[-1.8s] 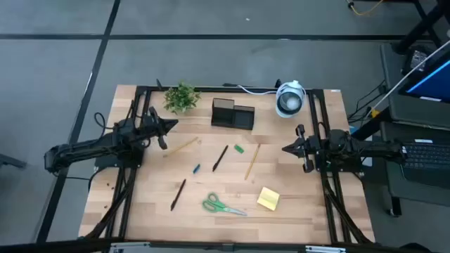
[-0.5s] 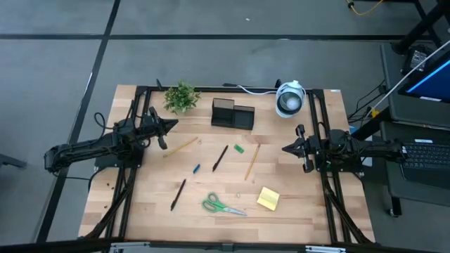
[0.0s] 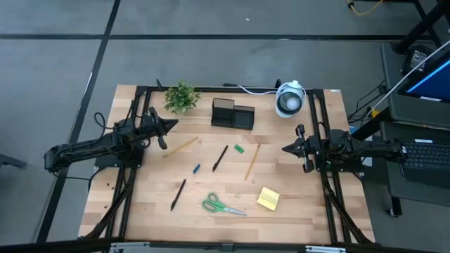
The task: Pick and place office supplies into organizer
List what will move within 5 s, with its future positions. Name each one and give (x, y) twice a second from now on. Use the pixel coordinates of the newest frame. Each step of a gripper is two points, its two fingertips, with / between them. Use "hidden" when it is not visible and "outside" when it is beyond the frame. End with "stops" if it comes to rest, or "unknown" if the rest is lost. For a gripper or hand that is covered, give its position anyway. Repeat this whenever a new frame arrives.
robot's left gripper: (179, 121)/(179, 121) (179, 121)/(179, 121) (179, 121)/(179, 121) (179, 121)/(179, 121) (179, 121)/(179, 121) (179, 121)/(179, 121) (180, 128)/(180, 128) (182, 133)/(182, 133) (185, 134)/(185, 134) (185, 135)/(185, 135) (184, 134)/(185, 139)
robot's right gripper: (283, 150)/(283, 149) (283, 150)/(283, 149) (283, 150)/(283, 149) (283, 150)/(283, 149) (283, 149)/(283, 149) (283, 150)/(283, 149) (283, 149)/(283, 149) (281, 144)/(281, 144) (278, 142)/(278, 141) stops

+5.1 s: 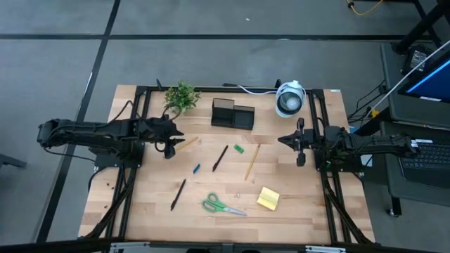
yellow pencil: (181, 147) (181, 147) (181, 147) (181, 147) (181, 147) (180, 146) (182, 142) (189, 129) (196, 118) (204, 110) (212, 102)
robot's left gripper: (184, 135)/(185, 140) (181, 142)/(183, 146) (178, 148)/(181, 152) (177, 148)/(179, 152) (177, 149)/(178, 151) (177, 150)/(178, 150) (177, 141)/(177, 142) (189, 130)/(189, 131) (198, 115)/(198, 116) (202, 99)/(202, 100) (203, 93)/(203, 94)

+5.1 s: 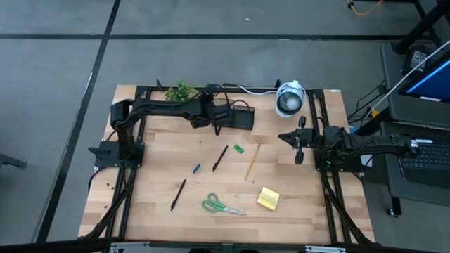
robot's left gripper: (204, 93)/(203, 94) (205, 94)/(204, 95) (208, 97)/(208, 97) (211, 97)/(210, 98) (214, 96)/(211, 98) (210, 85)/(207, 89) (194, 96)/(195, 100) (201, 124)/(202, 127) (201, 134)/(201, 136) (200, 140)/(200, 143) (200, 139)/(200, 142)
robot's right gripper: (278, 137)/(278, 136) (278, 137)/(278, 136) (278, 137)/(278, 136) (278, 137)/(278, 136) (278, 137)/(278, 136) (278, 137)/(278, 136) (278, 137)/(278, 136) (278, 136)/(278, 135) (275, 135)/(275, 135) (267, 143)/(267, 142) (266, 164)/(266, 164)

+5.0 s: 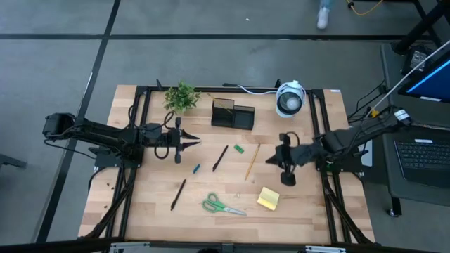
robot's right gripper: (266, 164)/(266, 164) (268, 191)/(268, 191) (261, 223)/(261, 223) (264, 221)/(264, 221) (263, 217)/(264, 213) (263, 218)/(265, 212) (265, 215)/(267, 208) (267, 211)/(268, 205) stops

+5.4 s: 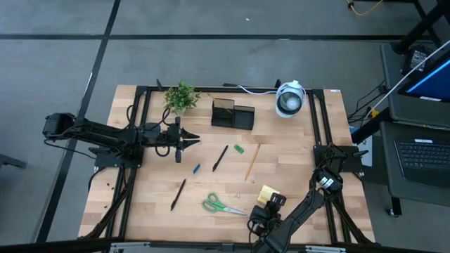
yellow sticky note pad: (269, 196) (269, 196) (268, 195) (268, 193) (265, 197) (256, 195) (250, 188) (257, 159) (255, 136) (248, 124) (246, 120)
robot's right gripper: (266, 207)/(269, 202) (267, 206)/(269, 200) (268, 205)/(270, 200) (268, 200)/(268, 200) (268, 203)/(268, 202) (261, 200)/(261, 200) (256, 194)/(256, 193) (265, 163)/(265, 163) (261, 140)/(261, 140) (246, 127)/(246, 126) (245, 115)/(245, 115)

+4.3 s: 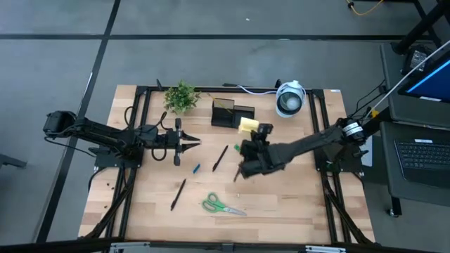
yellow sticky note pad: (248, 126) (247, 122) (245, 118) (244, 115) hidden hidden hidden hidden hidden hidden (243, 117)
robot's right gripper: (251, 132)/(251, 132) (246, 118)/(246, 118) (245, 113)/(245, 113) (245, 116)/(245, 116) (245, 117)/(245, 116) (244, 117)/(244, 117) (243, 119)/(243, 119) (243, 118)/(244, 116) (241, 120)/(241, 117) (243, 117)/(243, 115) (244, 133)/(245, 132)

